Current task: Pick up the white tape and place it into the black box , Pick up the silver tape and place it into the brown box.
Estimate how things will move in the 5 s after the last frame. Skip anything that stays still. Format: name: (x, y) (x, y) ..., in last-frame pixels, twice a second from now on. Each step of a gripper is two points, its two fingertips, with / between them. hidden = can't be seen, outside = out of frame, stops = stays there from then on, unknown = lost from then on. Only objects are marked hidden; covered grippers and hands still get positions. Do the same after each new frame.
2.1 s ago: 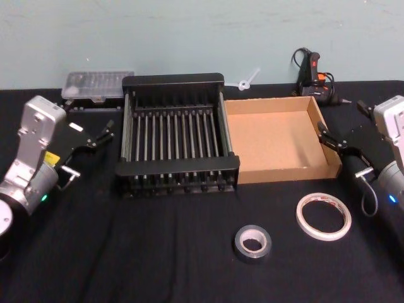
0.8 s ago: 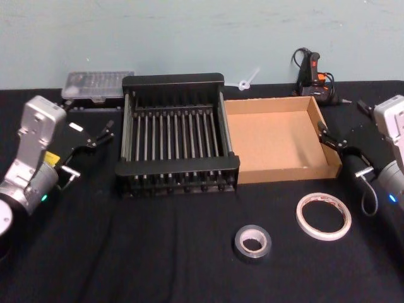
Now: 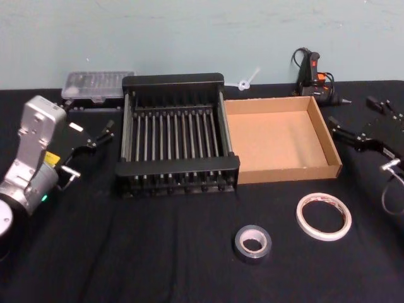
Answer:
robot's right gripper: (330, 119)/(366, 101) (339, 137)/(375, 119) (336, 170)/(369, 151) (332, 193)/(363, 176) (330, 202)/(360, 186) (327, 207)/(356, 191) (325, 209)/(355, 193) (325, 210)/(355, 194) (325, 210)/(355, 194) (328, 208)/(351, 195) (337, 204)/(345, 199)

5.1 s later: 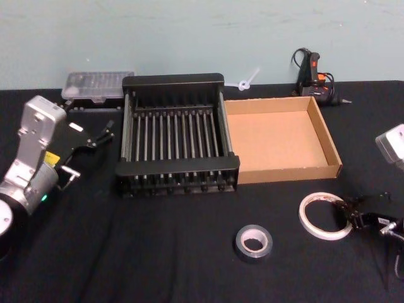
white tape roll: (326, 216) (328, 214) (329, 212) (316, 191) (299, 166) (283, 141) (250, 132) (223, 129) (209, 126) (207, 126) (203, 139)
robot's right gripper: (338, 203)/(344, 200) (340, 203)/(343, 201) (341, 200)/(344, 198) (338, 180)/(342, 178) (328, 147)/(332, 145) (301, 124)/(305, 122) (258, 115)/(261, 113) (233, 113)/(237, 110) (216, 108)/(219, 105) (217, 108)/(220, 105) (213, 110)/(223, 103)

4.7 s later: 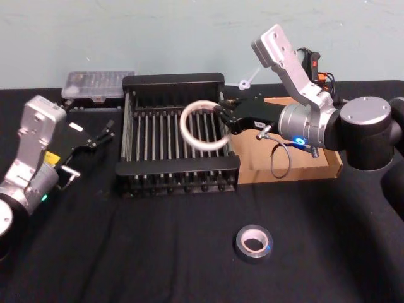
white tape roll: (206, 126) (202, 148) (200, 157) stops
robot's right gripper: (217, 108)/(221, 105) (210, 113)/(225, 101) (205, 118)/(231, 97) (205, 117)/(232, 96) (231, 118)/(258, 97) (263, 148)/(289, 123) (264, 188)/(289, 162) (255, 217)/(276, 189) (253, 232)/(272, 203) (252, 241)/(270, 211) (250, 242)/(269, 213)

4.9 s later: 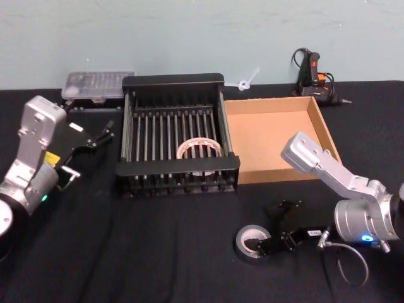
silver tape roll: (254, 244) (254, 244) (254, 244) (254, 244) (255, 243) (259, 241) (261, 234) (271, 196) (284, 150) (288, 137) (287, 138)
robot's right gripper: (250, 242)/(269, 212) (250, 243)/(268, 214) (250, 243)/(268, 214) (250, 243)/(268, 215) (254, 237)/(264, 221) (259, 231)/(262, 226) (259, 231)/(262, 225) (273, 183)/(277, 179) (290, 138)/(295, 134) (292, 130)/(297, 127) (292, 129)/(297, 126)

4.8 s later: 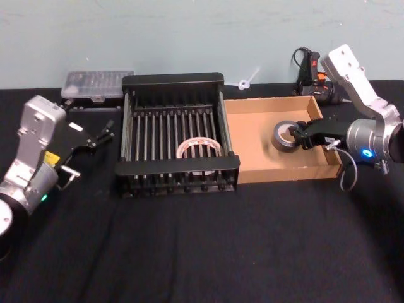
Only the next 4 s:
silver tape roll: (287, 136) (287, 141) (286, 145) (286, 149) stops
robot's right gripper: (292, 129)/(297, 126) (290, 130)/(298, 125) (283, 134)/(304, 122) (280, 136)/(307, 120) (298, 104)/(332, 90) (309, 110)/(346, 98) (312, 117)/(349, 107) stops

